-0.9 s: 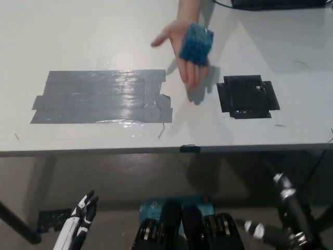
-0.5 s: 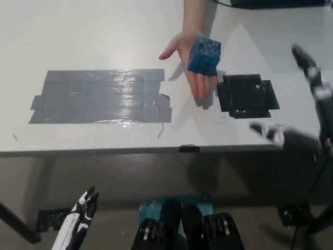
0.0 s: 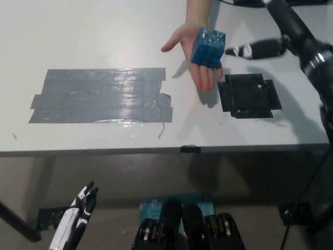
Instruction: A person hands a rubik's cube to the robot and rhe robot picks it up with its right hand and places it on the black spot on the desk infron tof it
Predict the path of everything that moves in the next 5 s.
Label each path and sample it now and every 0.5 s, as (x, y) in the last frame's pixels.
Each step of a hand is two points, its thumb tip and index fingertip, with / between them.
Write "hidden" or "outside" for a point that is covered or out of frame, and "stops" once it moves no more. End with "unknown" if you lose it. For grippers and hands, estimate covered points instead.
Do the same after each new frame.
blue rubik's cube: (209, 47) (214, 41) (217, 36) (214, 36) (211, 35) (220, 27) (248, 28) (251, 80) (248, 83) stops
human hand: (162, 50)/(200, 89) (167, 45)/(205, 83) (172, 41)/(211, 79) (169, 37)/(204, 77) (170, 33)/(200, 71) (173, 20)/(200, 59) outside outside outside outside outside
left robot hand: (97, 188)/(93, 182) (99, 183)/(95, 177) (107, 193)/(96, 172) (108, 191)/(97, 169) (107, 186)/(98, 167) (105, 185)/(98, 166) (106, 185)/(98, 166) (106, 183)/(98, 164) (105, 179)/(99, 160) stops
right robot hand: (225, 52)/(251, 0) (222, 45)/(225, 0) (211, 49)/(209, 3) (208, 52)/(203, 9) (202, 44)/(202, 8) (214, 33)/(214, 0) (239, 34)/(238, 0) (242, 73)/(245, 42) (242, 67)/(243, 43) (240, 25)/(258, 0) (243, 97)/(263, 33)

